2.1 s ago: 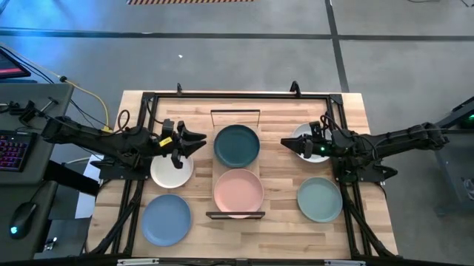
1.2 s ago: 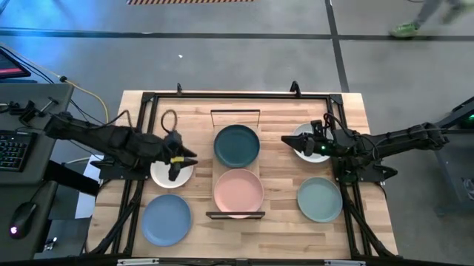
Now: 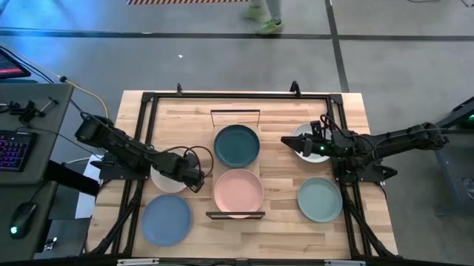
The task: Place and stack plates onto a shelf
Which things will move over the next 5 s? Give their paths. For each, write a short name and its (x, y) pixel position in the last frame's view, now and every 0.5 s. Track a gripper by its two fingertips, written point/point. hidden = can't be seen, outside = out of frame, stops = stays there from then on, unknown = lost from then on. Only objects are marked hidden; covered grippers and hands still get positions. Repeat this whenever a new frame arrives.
white plate: (171, 173) (172, 170) (173, 170) (174, 170) (179, 163) (201, 159) (226, 164) (236, 176) (242, 183) (240, 188) (240, 190)
robot's left gripper: (187, 174)/(192, 178) (187, 175)/(192, 179) (190, 176)/(195, 179) (192, 178)/(196, 180) (191, 177)/(192, 177) (198, 168)/(198, 168) (218, 188)/(218, 188) (222, 193)/(222, 193) (222, 197)/(222, 197) (220, 200)/(220, 201) (220, 203)/(217, 204)

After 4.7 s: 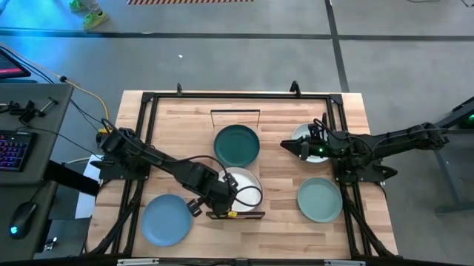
pale blue plate: (313, 143) (313, 143) (313, 143) (313, 143) (313, 143) (313, 143) (313, 143) (313, 143) (304, 137) (286, 130) (259, 139)
robot's left gripper: (220, 201)/(219, 201) (223, 201)/(218, 205) (230, 171)/(227, 180) (220, 150)/(219, 157) (220, 150)/(220, 156) (220, 147)/(220, 154) (220, 147)/(220, 154) (220, 147)/(220, 154) (220, 147)/(220, 154) (220, 147)/(220, 153) (216, 140)/(215, 146)
robot's right gripper: (281, 144)/(282, 143) (281, 144)/(282, 143) (281, 144)/(281, 143) (281, 143)/(281, 141) (282, 141)/(281, 140) (285, 151)/(291, 149) (297, 158)/(304, 155) (300, 160)/(304, 158) (302, 151)/(302, 151) (271, 147)/(271, 147) (246, 171)/(246, 171)

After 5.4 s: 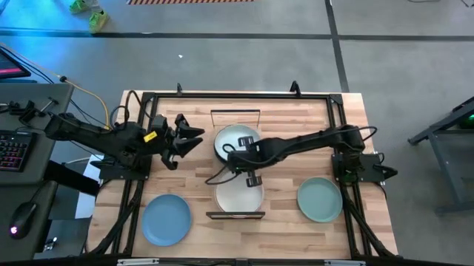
robot's left gripper: (205, 132)/(203, 139) (206, 133)/(205, 140) (206, 133)/(205, 141) (208, 136)/(207, 144) (210, 138)/(210, 145) (210, 136)/(211, 143) (185, 184)/(184, 191) (178, 193)/(177, 200) (180, 195)/(178, 202) (178, 198)/(177, 200) (173, 200)/(173, 200)
robot's right gripper: (243, 163)/(243, 163) (240, 163)/(240, 163) (243, 163)/(243, 156) (264, 157)/(266, 147) (267, 153)/(270, 146) stops

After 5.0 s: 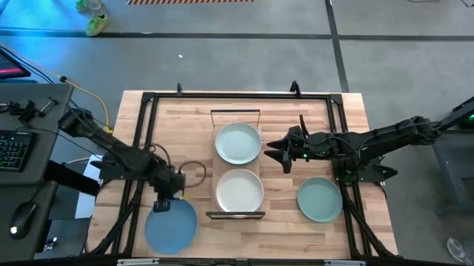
blue plate: (171, 226) (182, 207) (218, 169) (231, 151) (239, 143) stops
robot's left gripper: (172, 199)/(172, 199) (181, 177)/(181, 177) (204, 149)/(204, 149) (216, 128)/(216, 128) (224, 128)/(224, 128) (222, 127)/(224, 128) (219, 116)/(223, 120) (216, 138)/(216, 144) stops
robot's right gripper: (264, 152)/(267, 146) (265, 151)/(268, 144) (264, 148)/(267, 142) (263, 146)/(266, 141) (263, 147)/(266, 141) (263, 147)/(266, 142) (263, 147)/(266, 142) (263, 146)/(265, 140) (284, 168)/(289, 164) (303, 206)/(311, 202) (300, 210)/(308, 206)

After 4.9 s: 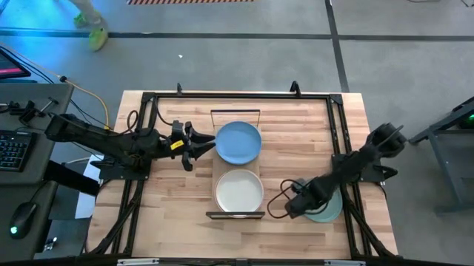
light green plate: (320, 199) (319, 199) (308, 196) (280, 189) (252, 182) (244, 183) (241, 187) (239, 190) stops
robot's left gripper: (216, 138)/(216, 144) (216, 138)/(216, 144) (216, 138)/(216, 144) (216, 138)/(216, 144) (216, 138)/(216, 144) (216, 137)/(216, 143) (216, 137)/(216, 143) (216, 137)/(216, 143) (216, 137)/(216, 143) (216, 139)/(216, 146) (205, 137)/(205, 140)
robot's right gripper: (300, 210)/(308, 206) (304, 209)/(305, 209) (302, 204)/(302, 204) (283, 175)/(283, 175) (271, 189)/(271, 189) (270, 193)/(270, 193) (267, 198)/(267, 198) (266, 197)/(259, 193) (290, 187)/(285, 181) (283, 181)/(283, 176) (273, 147)/(273, 142)

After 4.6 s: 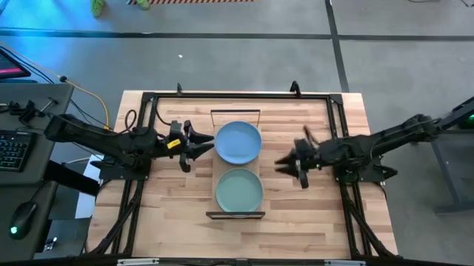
robot's left gripper: (215, 139)/(215, 145) (203, 138)/(203, 139) (196, 125)/(196, 125) (192, 138)/(192, 138) (180, 136)/(180, 136) (183, 140)/(183, 140) (187, 146)/(187, 146) stops
robot's right gripper: (276, 171)/(276, 166) (273, 144)/(273, 141) (272, 142)/(272, 142) (272, 144)/(272, 144) (272, 146)/(272, 146) (272, 146)/(272, 146) (276, 150)/(276, 150) (295, 164)/(295, 164) (302, 153)/(302, 153) (300, 159)/(300, 159) (298, 162)/(298, 162)

